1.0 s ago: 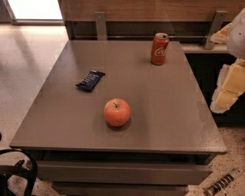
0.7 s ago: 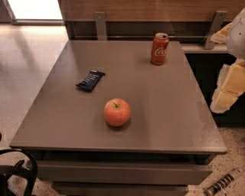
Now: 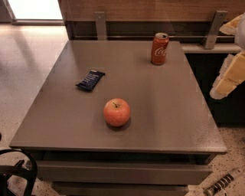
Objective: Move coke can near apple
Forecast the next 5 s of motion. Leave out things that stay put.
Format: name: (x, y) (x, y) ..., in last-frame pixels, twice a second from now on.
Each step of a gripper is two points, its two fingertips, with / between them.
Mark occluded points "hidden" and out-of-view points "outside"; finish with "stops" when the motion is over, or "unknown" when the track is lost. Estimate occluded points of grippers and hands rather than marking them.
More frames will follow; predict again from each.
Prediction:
robot gripper: (214, 96)/(220, 29) (205, 78)/(222, 24) (196, 60)/(223, 19) (189, 48)/(222, 15) (184, 45)/(219, 14) (177, 42)/(213, 14) (167, 41)/(199, 17) (158, 44)/(187, 22) (153, 47)/(181, 27) (153, 45)/(171, 31) (152, 44)/(162, 36)

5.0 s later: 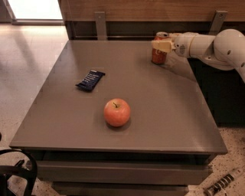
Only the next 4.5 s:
red coke can: (160, 48) (160, 48) (164, 46) (172, 45) (185, 47) (189, 62) (183, 79) (173, 94) (159, 103) (159, 103)
robot gripper: (152, 44)/(162, 36) (152, 44)/(161, 36) (156, 42)/(165, 33) (165, 40)/(174, 31) (177, 42)/(188, 32) (179, 60)/(191, 44) (172, 79)/(186, 61) (162, 95)/(176, 75) (149, 105)/(161, 84) (148, 105)/(160, 84)

